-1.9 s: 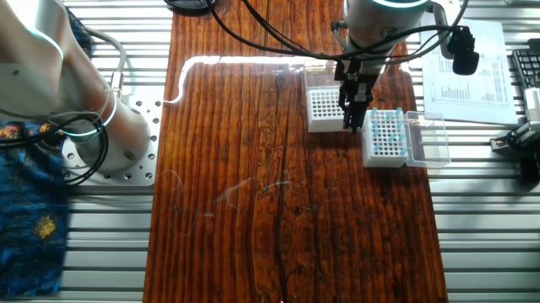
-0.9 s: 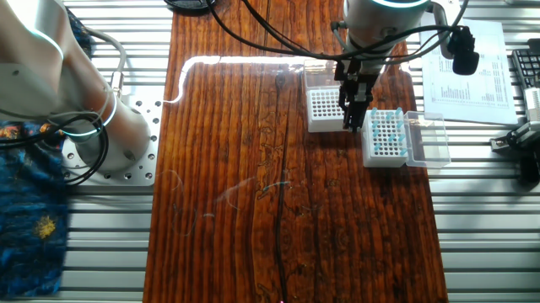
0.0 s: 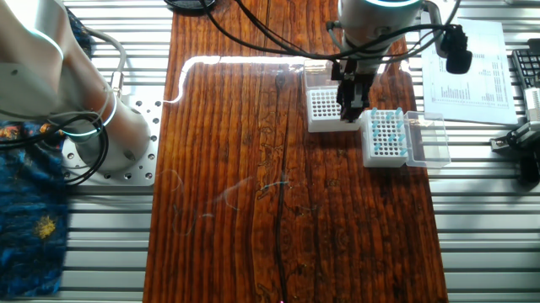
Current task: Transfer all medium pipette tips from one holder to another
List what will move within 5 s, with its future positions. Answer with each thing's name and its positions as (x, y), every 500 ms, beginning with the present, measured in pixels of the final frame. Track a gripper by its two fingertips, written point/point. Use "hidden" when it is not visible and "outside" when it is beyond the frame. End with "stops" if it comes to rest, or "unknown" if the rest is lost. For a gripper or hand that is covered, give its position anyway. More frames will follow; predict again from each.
gripper: (344, 93)/(346, 119) (344, 103)/(345, 110) (345, 107)/(345, 107) (345, 107)/(345, 107) (345, 107)/(345, 107) (344, 107)/(344, 107) (344, 107)/(344, 107) (345, 107)/(345, 107) (345, 107)/(345, 107) (358, 105)/(358, 105) (385, 101)/(385, 101)

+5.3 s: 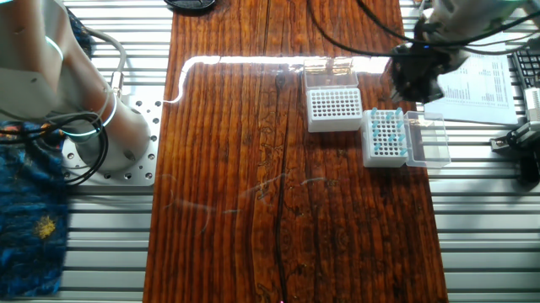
blue pipette tip: (373, 115) (373, 115) (373, 115) (373, 115) (373, 115) (373, 115) (373, 115) (373, 115) (373, 115) (373, 111) (375, 104)
gripper: (396, 99)/(396, 99) (392, 96)/(392, 96) (388, 103)/(389, 104) (383, 101)/(387, 108) (378, 105)/(383, 112) (377, 104)/(381, 112) (373, 107)/(378, 114) (374, 110)/(376, 112) (375, 109)/(376, 111) (376, 107)/(377, 109) (379, 98)/(381, 100)

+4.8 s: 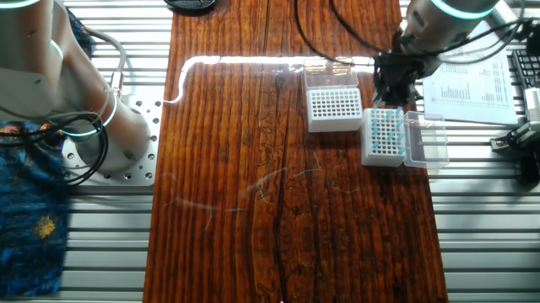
blue pipette tip: (375, 108) (376, 98) (372, 86) (354, 79) (346, 80) stops
gripper: (378, 103)/(379, 105) (379, 92)/(381, 94) (375, 79)/(376, 81) (358, 73)/(359, 75) (344, 75)/(344, 77) stops

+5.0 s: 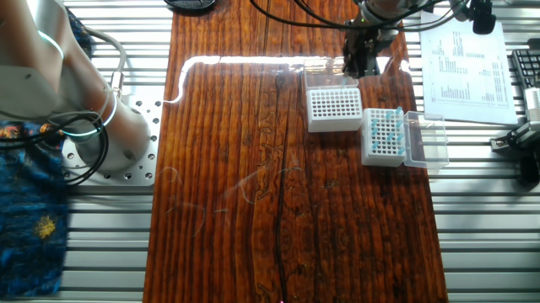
blue pipette tip: (344, 81) (345, 81) (345, 81) (344, 80) (328, 77) (323, 79) (317, 81) (313, 83) (314, 85) (313, 88) (313, 93)
gripper: (347, 74)/(348, 76) (347, 74)/(348, 76) (347, 74)/(348, 76) (348, 74)/(348, 76) (327, 69)/(327, 71) (326, 71)/(327, 73) (319, 73)/(320, 75) (315, 76)/(316, 78) (316, 78)/(317, 80) stops

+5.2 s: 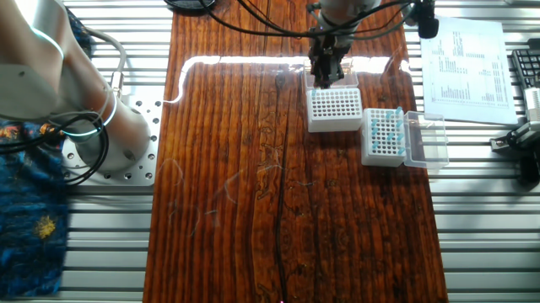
gripper: (316, 78)/(318, 83) (321, 79)/(327, 94) (346, 94)/(351, 101) (357, 98)/(362, 105) (358, 97)/(362, 104) (356, 97)/(360, 105) (357, 97)/(360, 104) (357, 97)/(360, 105) (358, 97)/(360, 105) (375, 105)/(377, 113) (379, 107)/(382, 114)

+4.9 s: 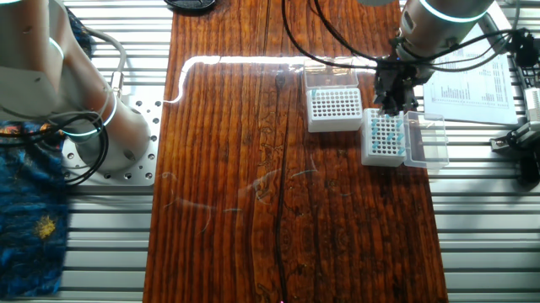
gripper: (379, 106)/(382, 113) (380, 113)/(384, 120) (379, 116)/(384, 123) (379, 116)/(384, 123) (382, 113)/(387, 120) (388, 115)/(388, 115) (386, 111)/(391, 118) (386, 111)/(391, 118) (386, 112)/(390, 119) (388, 114)/(389, 116) (390, 109)/(391, 110)

